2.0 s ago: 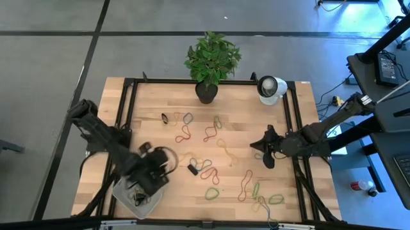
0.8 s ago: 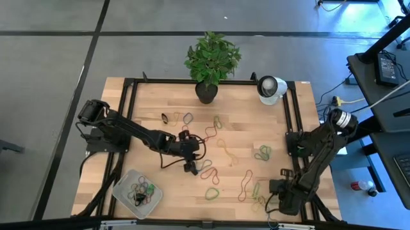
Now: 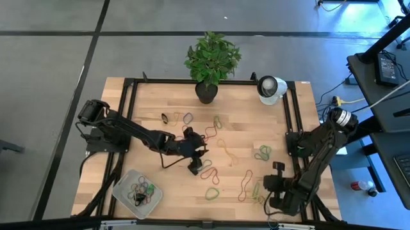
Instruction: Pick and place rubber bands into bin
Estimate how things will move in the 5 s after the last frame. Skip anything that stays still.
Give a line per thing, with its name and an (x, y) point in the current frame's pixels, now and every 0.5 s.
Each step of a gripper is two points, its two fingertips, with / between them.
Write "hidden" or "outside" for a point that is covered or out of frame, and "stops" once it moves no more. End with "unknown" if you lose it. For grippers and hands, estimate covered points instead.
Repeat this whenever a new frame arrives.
green rubber band: hidden hidden (266, 201) (265, 201) (244, 171) (223, 155) (214, 153) (215, 153) (213, 155) (212, 157) (209, 160)
robot's left gripper: (207, 145)/(209, 150) (206, 149)/(207, 154) (205, 151)/(206, 156) (205, 150)/(206, 155) (205, 150)/(207, 155) (206, 147)/(207, 153) (210, 145)/(212, 153) (212, 146)/(214, 155) (213, 147)/(214, 156) (214, 149)/(215, 155) (213, 155)/(213, 156)
robot's right gripper: (266, 184)/(266, 183) (274, 193)/(274, 190) (276, 197)/(276, 193) (272, 193)/(272, 193) (246, 169)/(246, 169) (223, 150)/(223, 150) (215, 149)/(215, 149) (216, 150)/(216, 150) (212, 156)/(212, 156) stops

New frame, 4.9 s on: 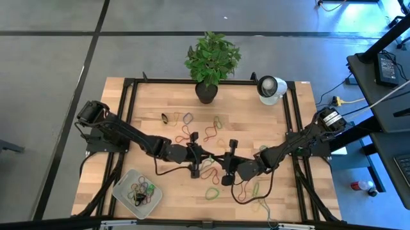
green rubber band: (211, 159) (203, 161) hidden hidden hidden hidden (136, 184) stops
robot's left gripper: (214, 156)/(214, 156) (207, 154)/(207, 154) (176, 167)/(176, 167) (142, 183)/(142, 183) (129, 182)/(130, 183) (130, 180)/(135, 184) (159, 158)/(162, 162) (195, 154)/(197, 159) (192, 146)/(194, 149) (184, 136)/(185, 139) (182, 129)/(184, 133)
robot's right gripper: (212, 157)/(212, 157) (216, 157)/(217, 152) (224, 154)/(226, 149) (224, 154)/(226, 149) (224, 154)/(226, 149) (224, 154)/(225, 149) (225, 156)/(227, 151) (252, 158)/(254, 154) (264, 154)/(267, 151) (262, 145)/(264, 143) (248, 141)/(248, 140)

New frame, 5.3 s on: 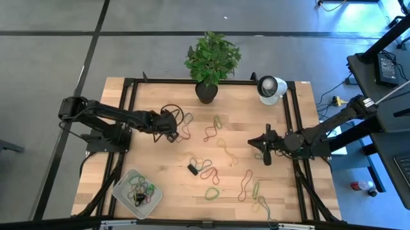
robot's left gripper: (167, 124)/(172, 128) (160, 117)/(166, 121) (159, 120)/(165, 124) (167, 126)/(167, 126) (176, 130)/(176, 130) (169, 129)/(170, 129) (162, 130)/(164, 132) (161, 130)/(164, 132) (170, 135)/(173, 137) (168, 138)/(171, 140) (172, 135)/(172, 135)

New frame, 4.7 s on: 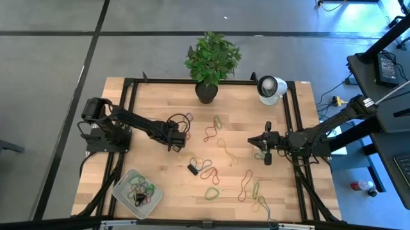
robot's left gripper: (169, 139)/(169, 139) (174, 134)/(174, 134) (174, 135)/(174, 135) (152, 166)/(153, 166) (134, 188)/(134, 188) (132, 191)/(132, 191) (138, 193)/(138, 193) (138, 194)/(140, 195) (138, 193)/(143, 196) (138, 197)/(143, 200) (146, 186)/(151, 190)

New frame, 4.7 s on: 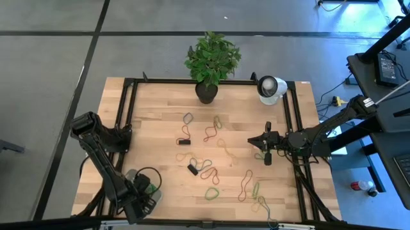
robot's left gripper: (139, 196)/(144, 200) (152, 171)/(156, 176) (180, 135)/(183, 139) (189, 143)/(189, 143) (189, 142)/(189, 143) (189, 148)/(189, 148) stops
robot's right gripper: (248, 141)/(248, 140) (248, 141)/(248, 140) (248, 141)/(248, 140) (248, 141)/(248, 140) (248, 139)/(248, 139) (261, 151)/(261, 151) (264, 155)/(264, 155) (269, 152)/(270, 152) (271, 148)/(274, 146) (270, 149)/(272, 148) (267, 140)/(267, 139)

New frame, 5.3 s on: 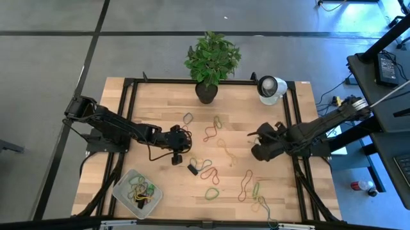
tangled green rubber band: (258, 144) hidden hidden hidden hidden hidden (258, 158) hidden hidden hidden hidden
robot's right gripper: (258, 139)/(258, 139) (264, 151)/(264, 151) (252, 155)/(252, 155) (251, 154)/(252, 152) (249, 150)/(254, 145) (252, 152)/(255, 147) (250, 155)/(253, 151) (250, 157)/(251, 155) (253, 154)/(253, 153) (252, 156)/(252, 156) (253, 154)/(254, 153)

